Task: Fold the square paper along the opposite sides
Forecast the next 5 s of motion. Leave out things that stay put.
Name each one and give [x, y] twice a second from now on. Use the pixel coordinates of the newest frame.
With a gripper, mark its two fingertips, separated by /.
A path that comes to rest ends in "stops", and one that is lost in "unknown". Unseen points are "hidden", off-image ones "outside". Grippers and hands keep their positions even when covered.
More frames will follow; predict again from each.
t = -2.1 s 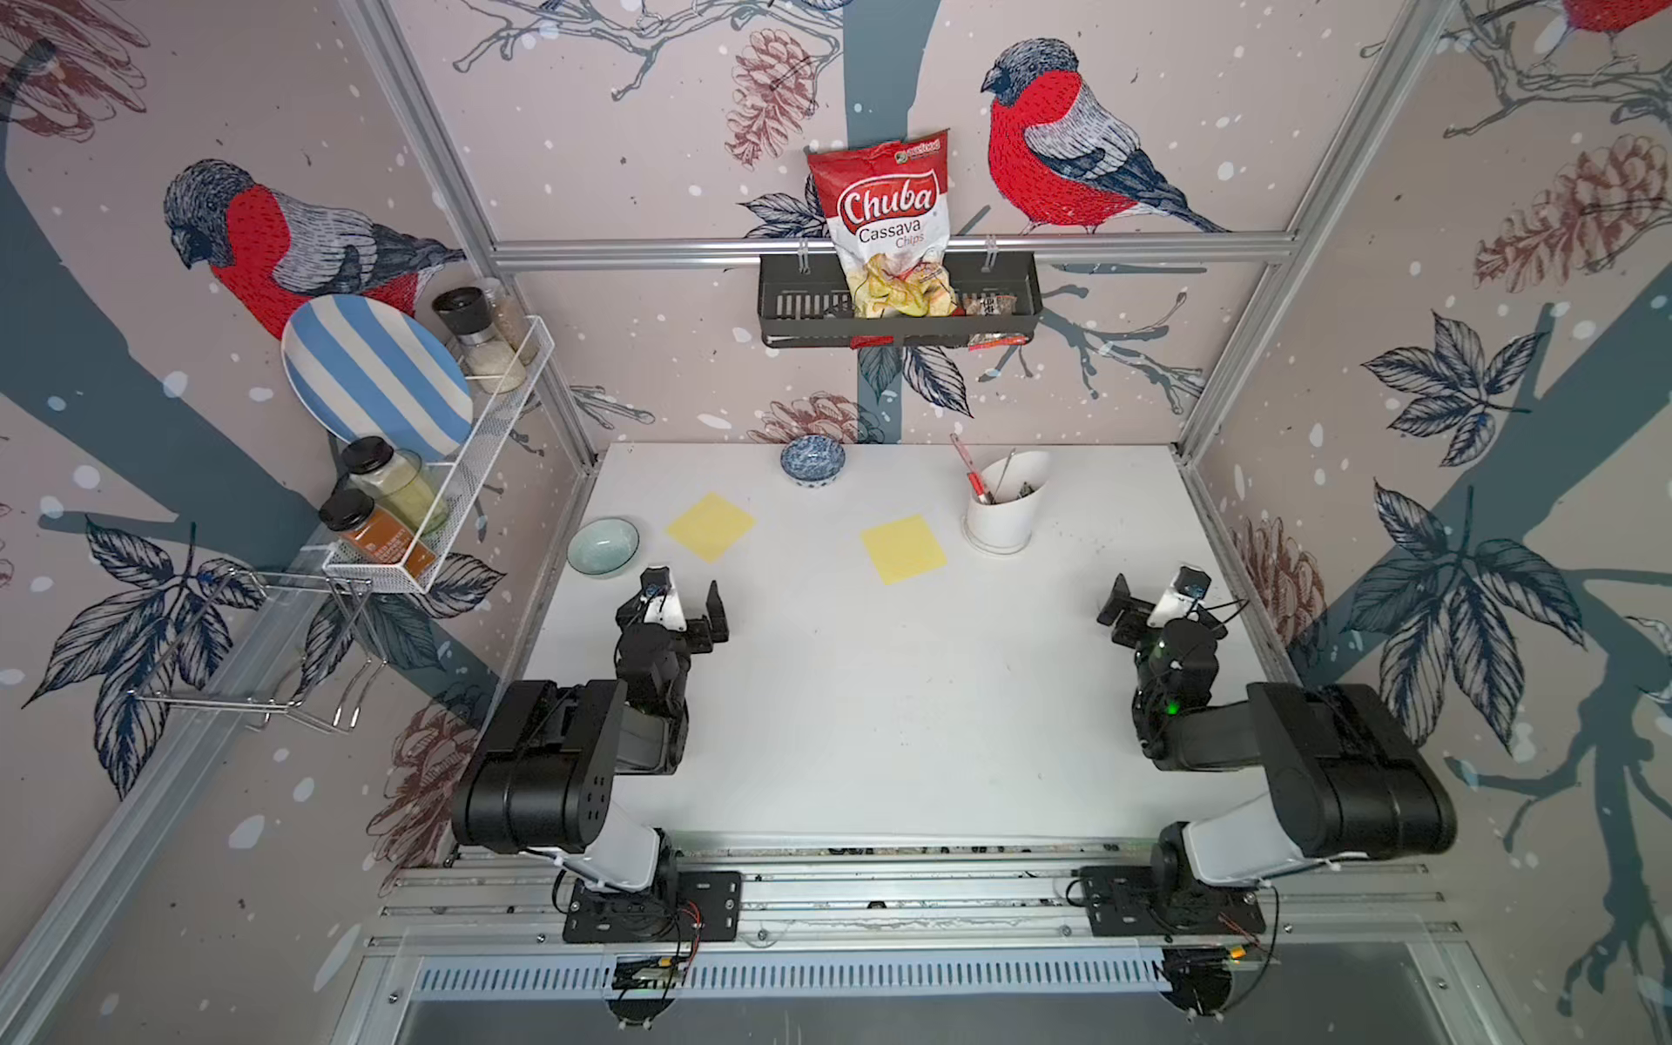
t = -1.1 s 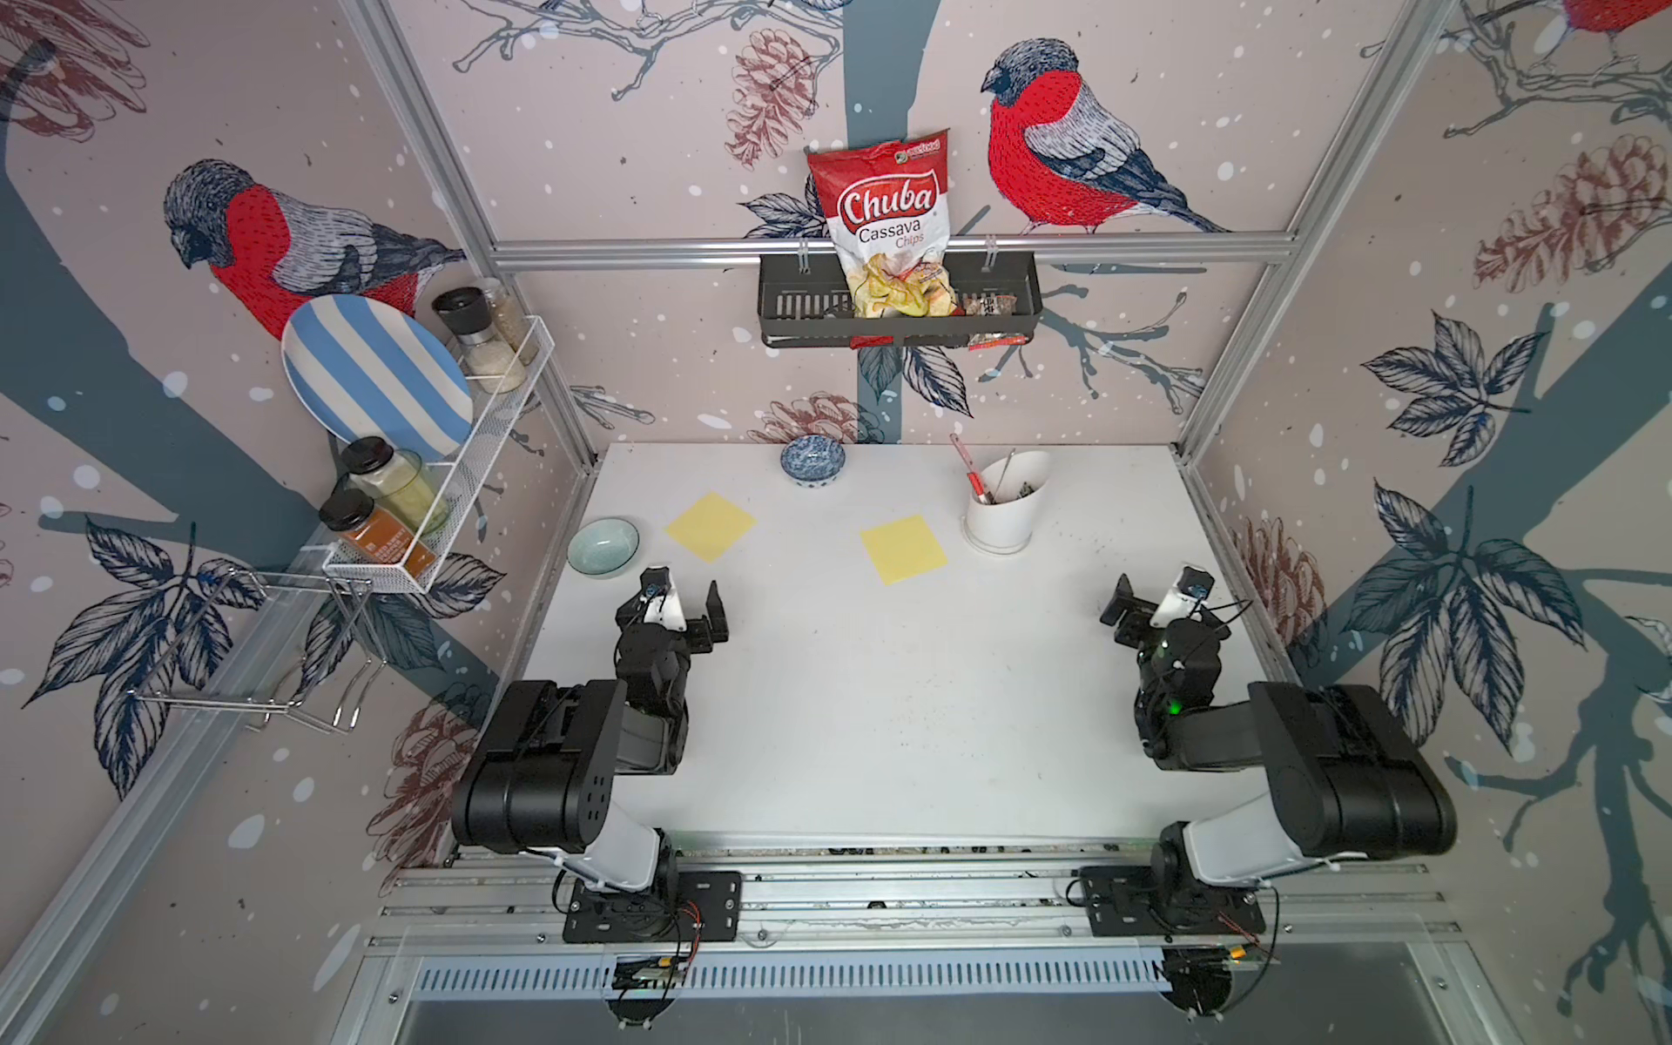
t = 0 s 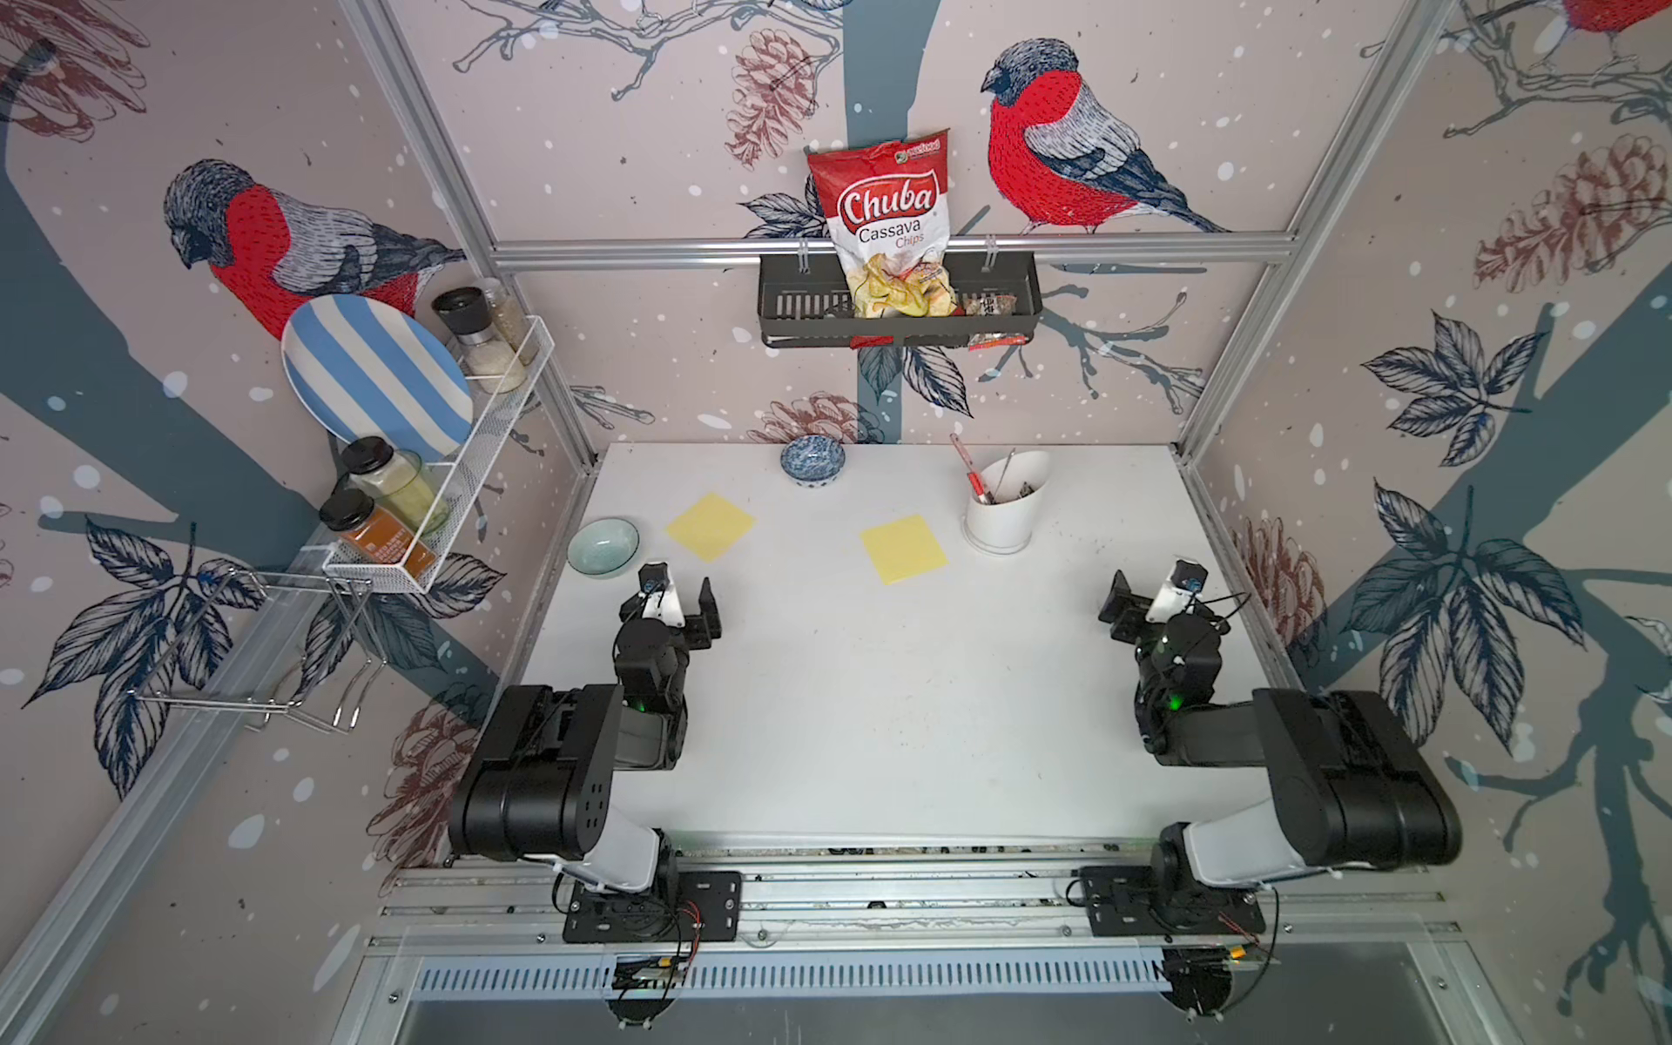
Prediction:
yellow square paper: [904, 549] [904, 549] [904, 549] [905, 549] [898, 583] [883, 648] [859, 674] [873, 674] [875, 674] [877, 669] [870, 661]
robot's left gripper: [653, 584]/[706, 580] [629, 543]/[682, 524] [691, 536]/[692, 535] [744, 531]/[745, 531] [762, 537]/[763, 537] [784, 560]/[786, 560] [773, 594]/[774, 594] [806, 643]/[807, 643] [849, 676]/[850, 676] [849, 683]/[850, 682] [840, 671]/[841, 670]
robot's right gripper: [1119, 574]/[1177, 588] [962, 520]/[1007, 512] [912, 516]/[914, 516] [884, 535]/[885, 535] [890, 558]/[890, 558] [869, 637]/[869, 637] [845, 660]/[846, 659] [906, 615]/[945, 610] [927, 610]/[960, 602] [901, 628]/[929, 617] [891, 661]/[918, 647]

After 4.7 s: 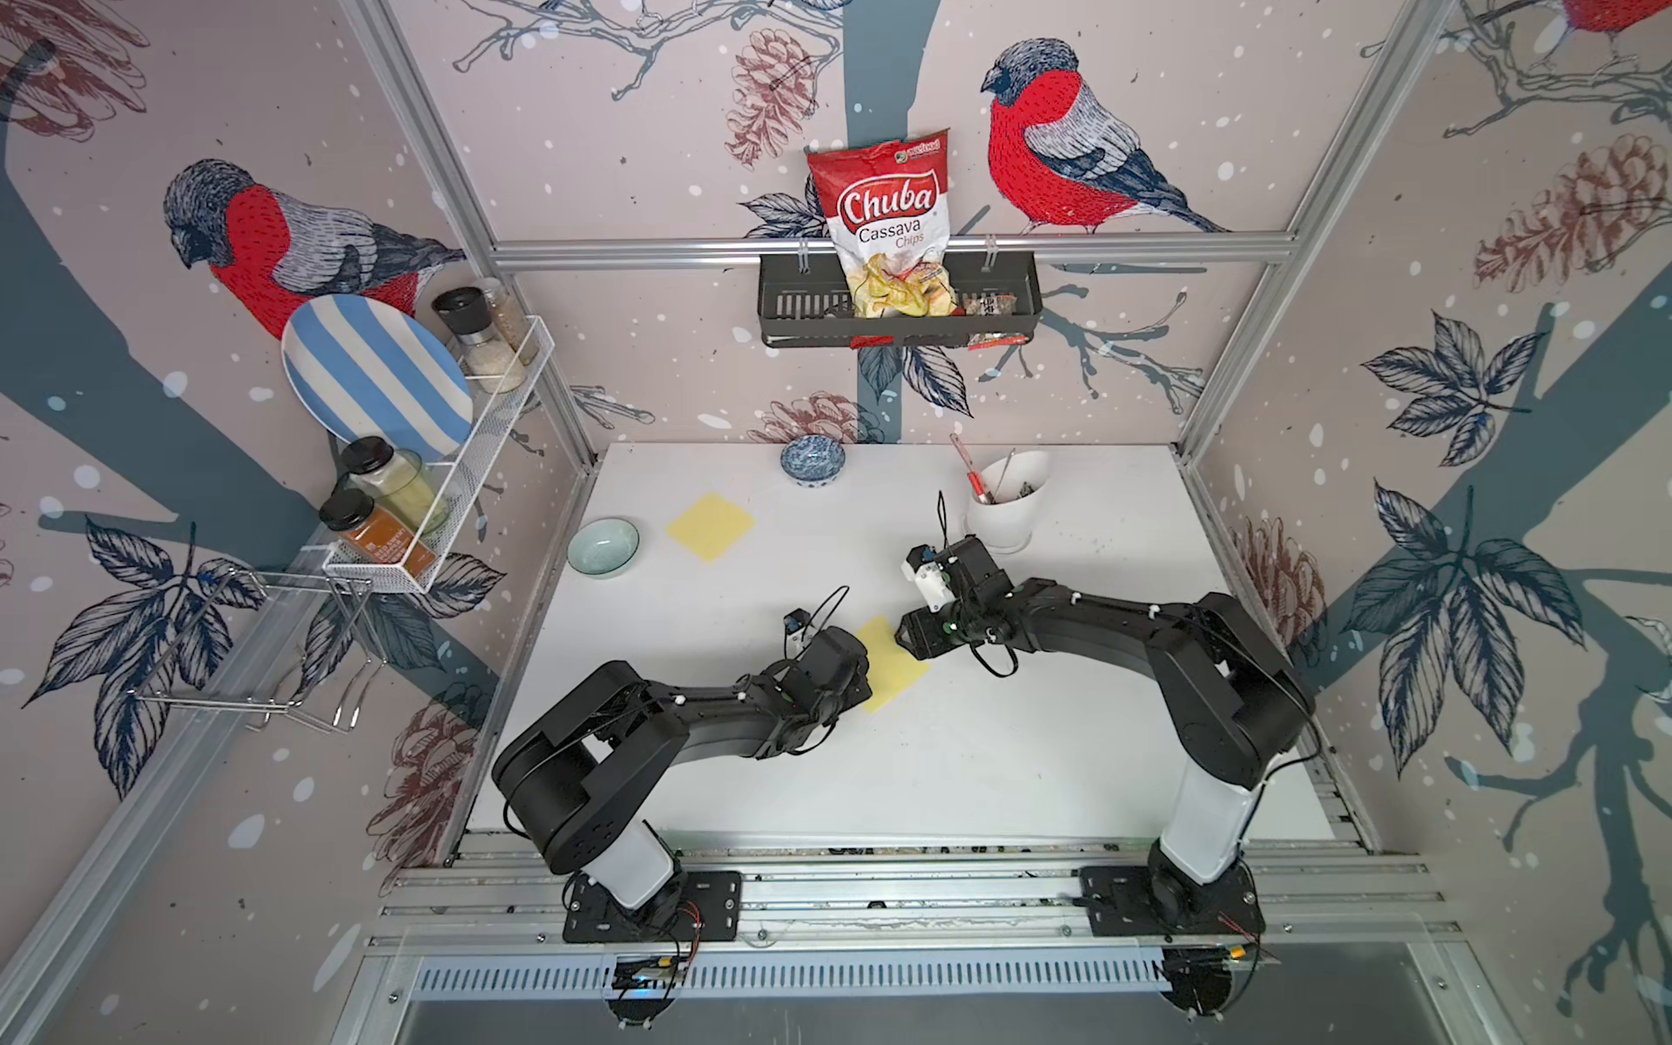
yellow square paper: [878, 666] [865, 658] [865, 656] [868, 654] [870, 653] [869, 650] [867, 645] [865, 647] [864, 656] [878, 645] [922, 569]
robot's left gripper: [851, 678]/[852, 677] [837, 669]/[838, 668] [838, 667]/[839, 666] [843, 662]/[844, 662] [846, 655]/[847, 655] [840, 655]/[841, 654] [851, 641]/[852, 641] [848, 642]/[849, 642] [851, 608]/[852, 608] [811, 575]/[812, 575] [791, 541]/[826, 546]
robot's right gripper: [896, 639]/[924, 627] [878, 664]/[905, 649] [877, 647]/[905, 635] [872, 645]/[899, 632] [873, 652]/[900, 638] [872, 649]/[901, 635] [873, 652]/[902, 639] [886, 646]/[900, 640] [871, 651]/[880, 647] [897, 637]/[904, 636] [940, 568]/[946, 567]

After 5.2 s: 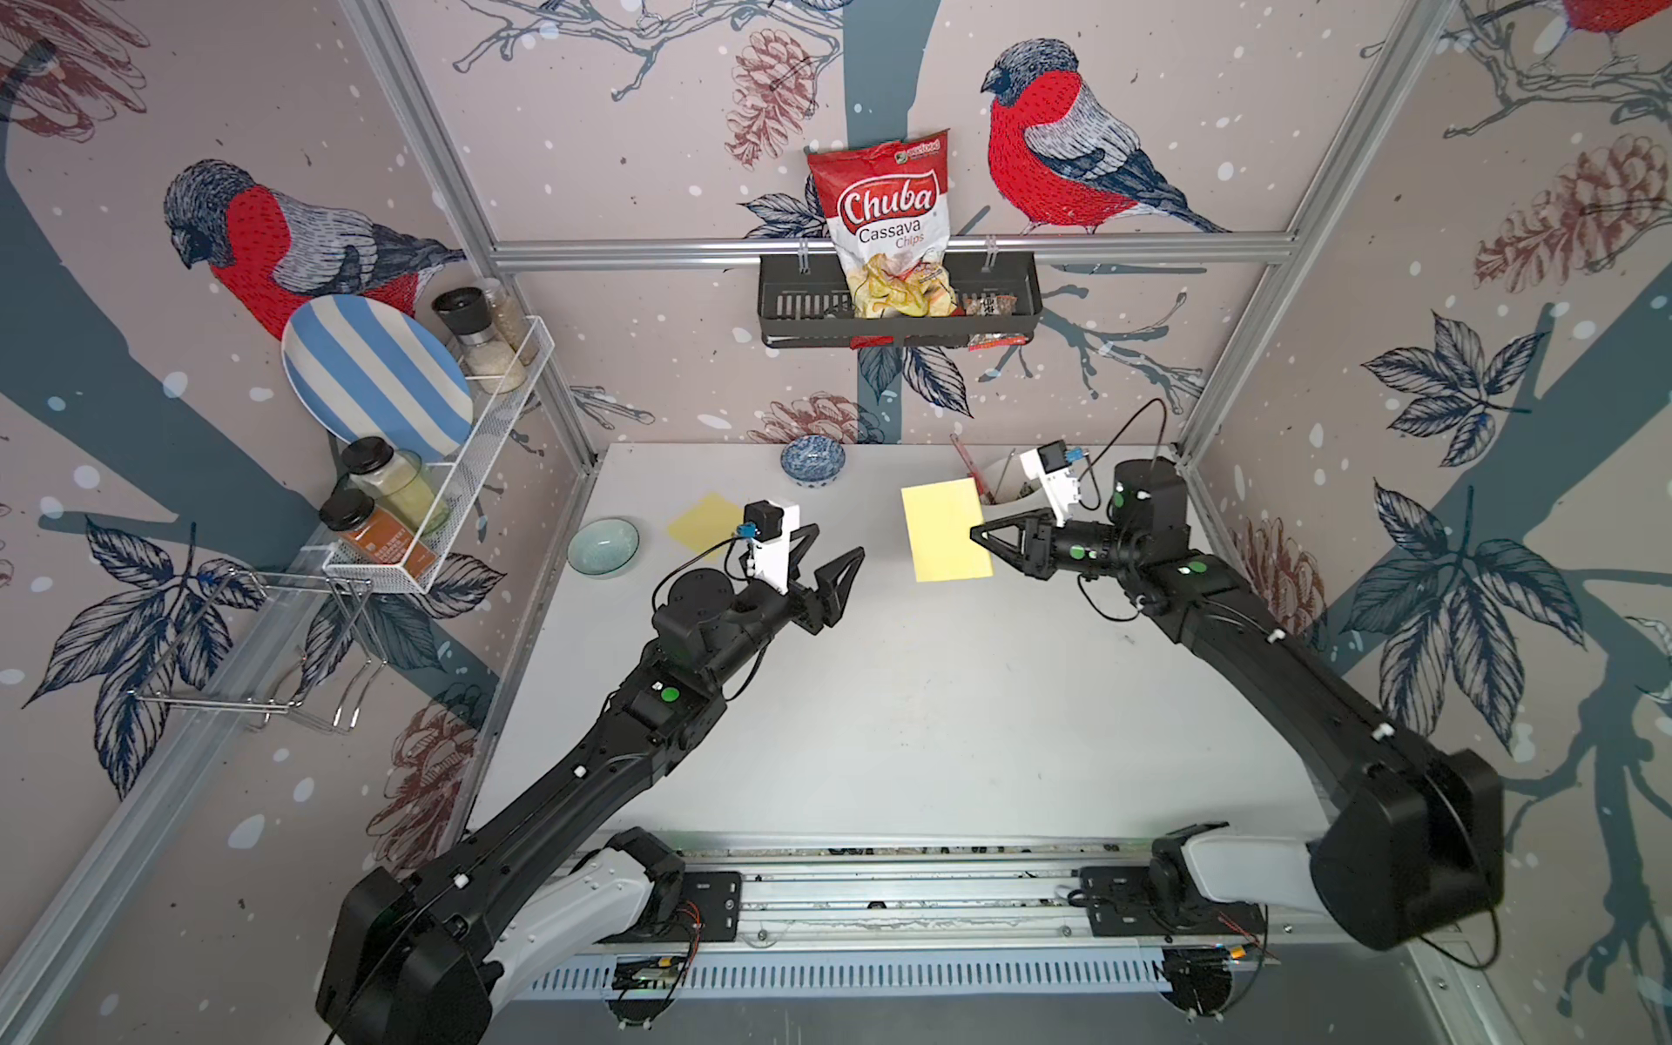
robot's left gripper: [818, 528]/[861, 550] [880, 506]/[910, 549] [899, 510]/[916, 544] [904, 516]/[912, 532] [902, 519]/[907, 528] [904, 520]/[905, 523] [903, 522]/[904, 523] [909, 509]/[910, 510] [917, 535]/[918, 536] stops
robot's right gripper: [971, 533]/[975, 531] [987, 535]/[989, 527] [970, 546]/[972, 536] [969, 544]/[971, 533] [968, 542]/[970, 532] [966, 543]/[969, 533] [966, 542]/[969, 529] [1045, 487]/[1071, 470] [1027, 515]/[1037, 490] [1012, 525]/[1023, 496] [995, 543]/[1006, 511]

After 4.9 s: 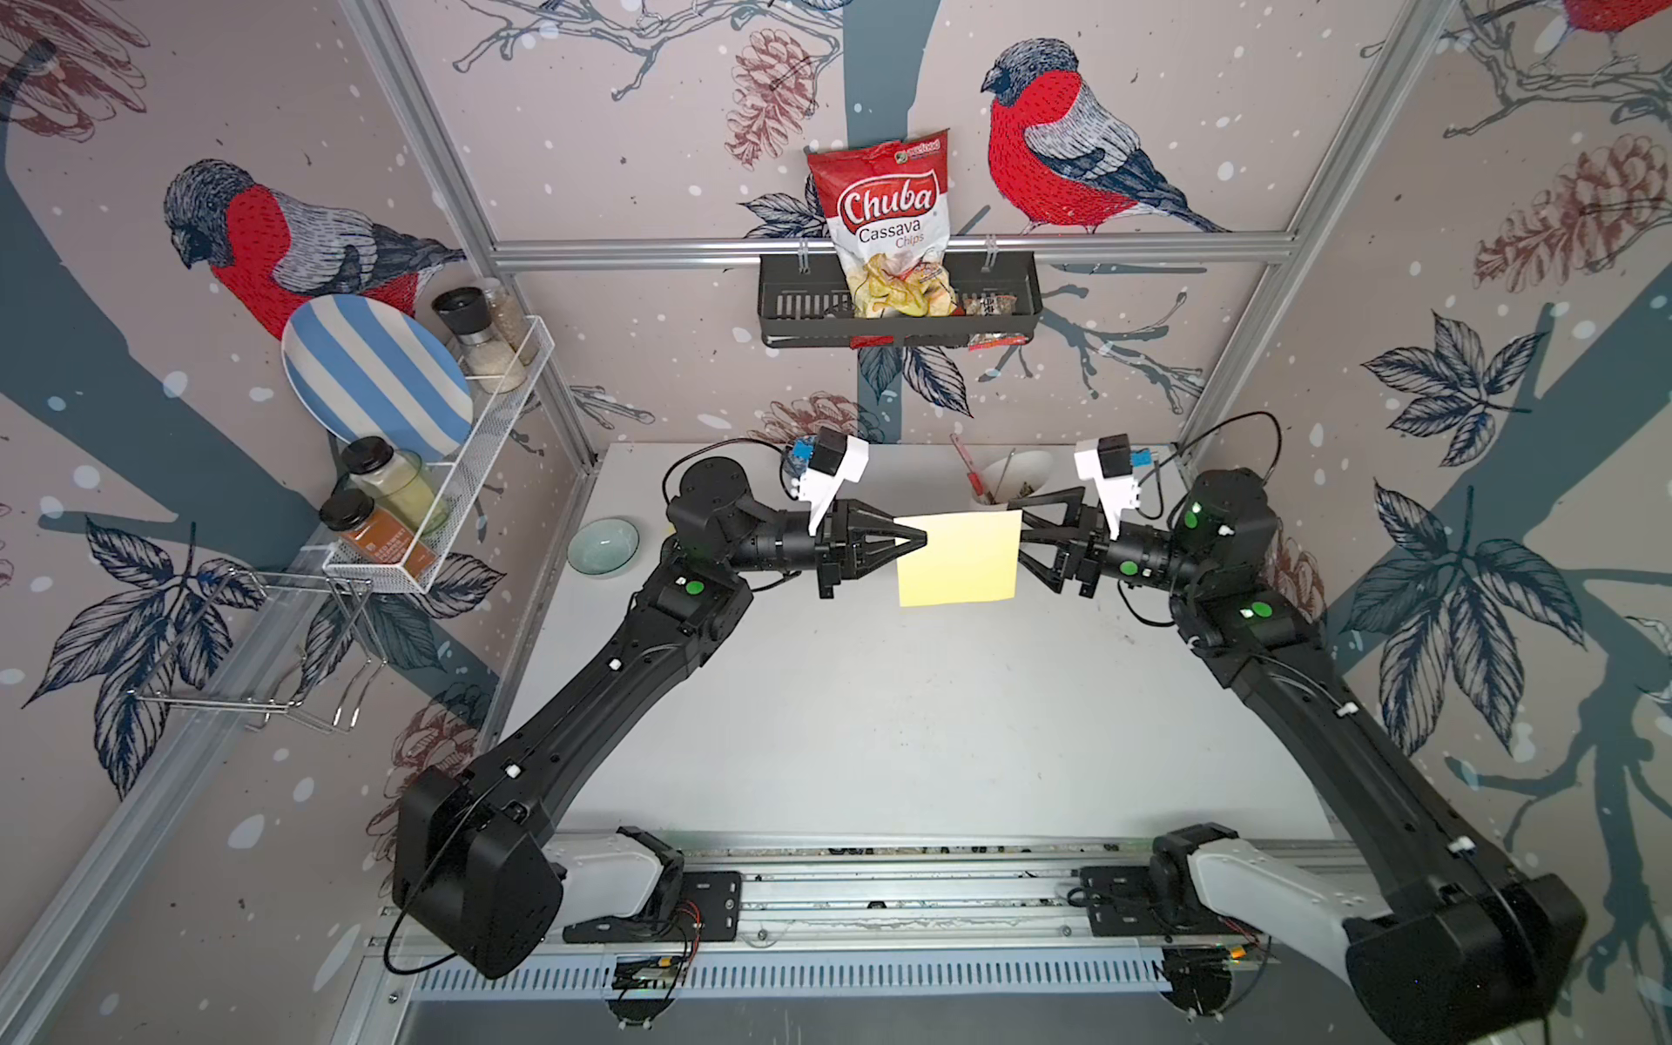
yellow square paper: [959, 559] [954, 554] [938, 551] [927, 550] stops
robot's right gripper: [998, 536]/[1009, 506] [993, 558]/[1001, 522] [969, 577]/[973, 538] [947, 582]/[951, 542] [934, 575]/[940, 541] [932, 569]/[937, 543] stops

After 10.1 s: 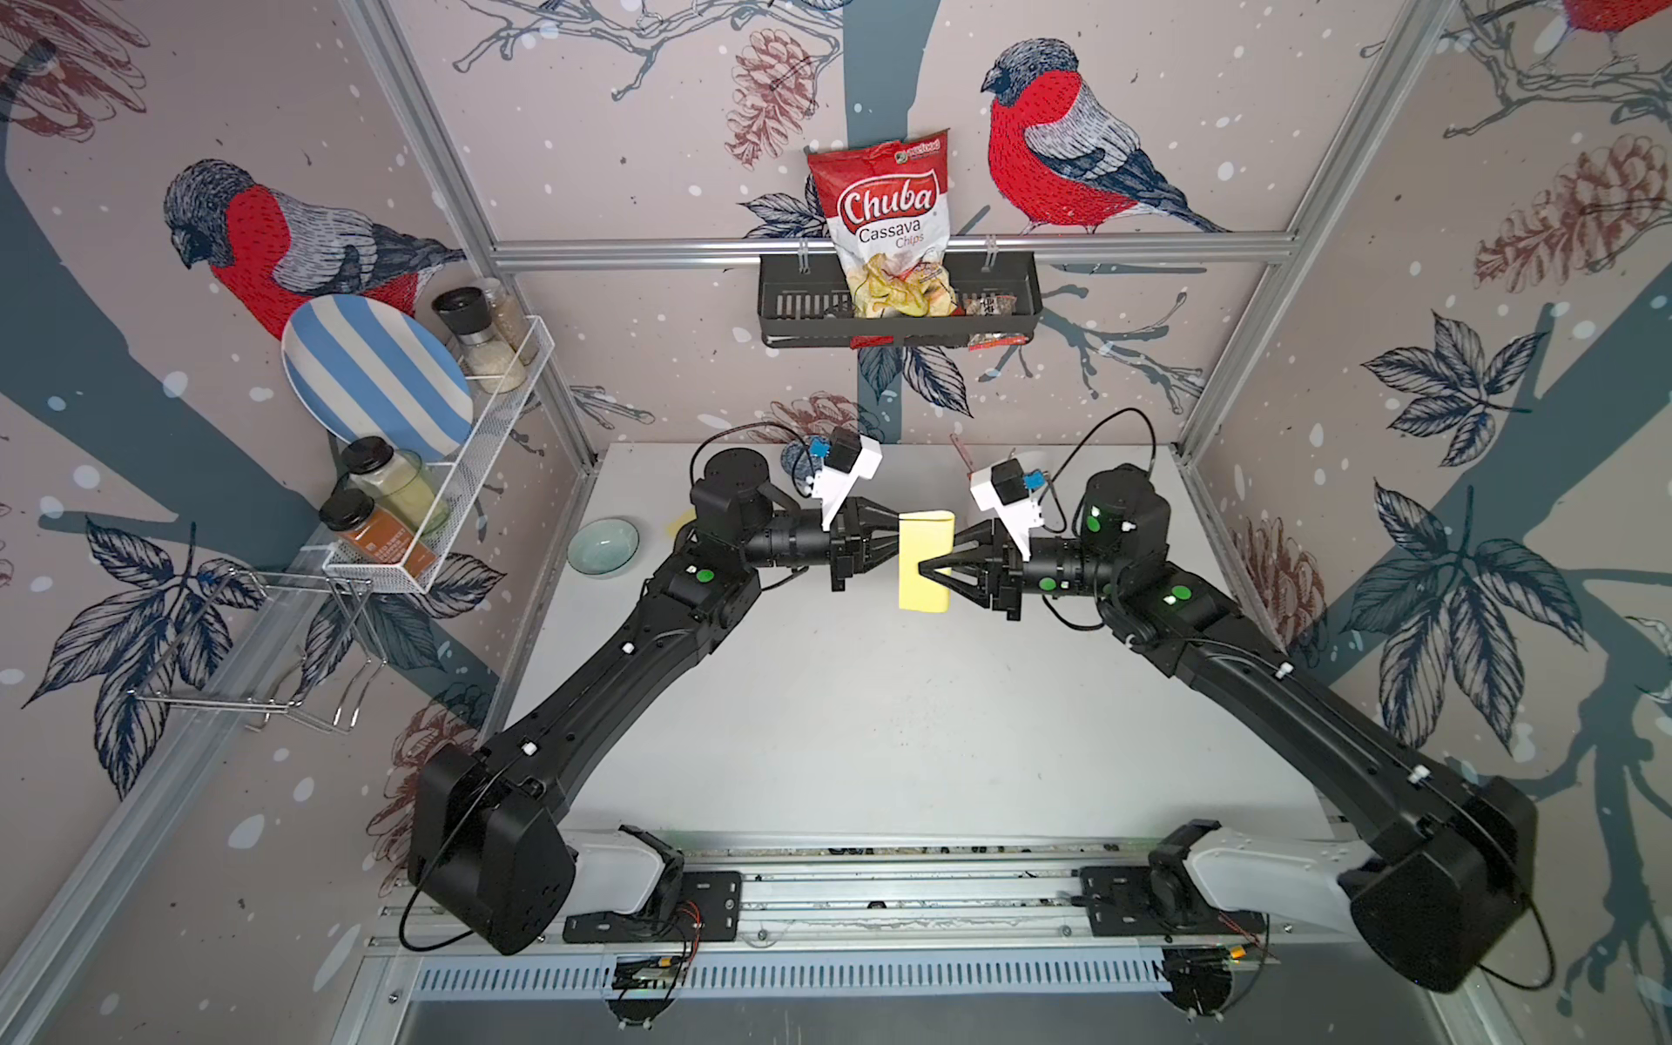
robot's left gripper: [928, 532]/[928, 533] [928, 532]/[928, 533] [928, 532]/[928, 533] [928, 532]/[928, 533] [928, 532]/[928, 533] [928, 533]/[928, 534] [928, 533]/[928, 534] [927, 531]/[927, 533] [909, 464]/[922, 507] [884, 536]/[890, 599] [893, 527]/[897, 588]
robot's right gripper: [920, 567]/[923, 553] [920, 567]/[922, 554] [920, 566]/[922, 555] [920, 565]/[922, 556] [920, 564]/[921, 557] [920, 564]/[920, 559] [919, 562]/[920, 561] [918, 563]/[918, 562] [917, 575]/[917, 574] [940, 589]/[940, 588] [924, 593]/[924, 592]

